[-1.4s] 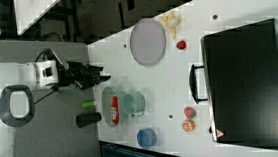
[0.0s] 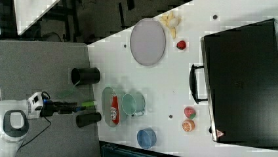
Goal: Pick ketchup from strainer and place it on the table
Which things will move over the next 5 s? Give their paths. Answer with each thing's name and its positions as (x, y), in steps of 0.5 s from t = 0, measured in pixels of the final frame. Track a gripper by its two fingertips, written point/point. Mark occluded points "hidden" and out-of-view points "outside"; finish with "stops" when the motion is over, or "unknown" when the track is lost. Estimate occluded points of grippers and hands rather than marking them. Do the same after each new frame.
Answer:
red ketchup bottle: (115, 110) (115, 110) (115, 110) (115, 109) (113, 110) (101, 112) (88, 115) (95, 103) (104, 90) (114, 77) (132, 82)
black robot gripper: (86, 108)/(77, 104) (88, 110)/(80, 108) (102, 107)/(95, 107) (111, 108)/(105, 108) (116, 109)/(110, 109) (104, 113)/(98, 112) (93, 116)/(85, 116) (101, 105)/(92, 103) (111, 92)/(102, 90) (121, 79)/(111, 77) (138, 84)/(129, 83)

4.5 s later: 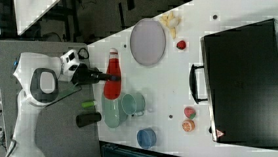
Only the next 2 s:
red ketchup bottle: (113, 77) (131, 82) (150, 87) (161, 88) (163, 86)
black robot gripper: (120, 79)/(110, 77) (137, 84)/(129, 83) (154, 89)/(147, 88) (161, 88)/(155, 89) (158, 84)/(152, 86)

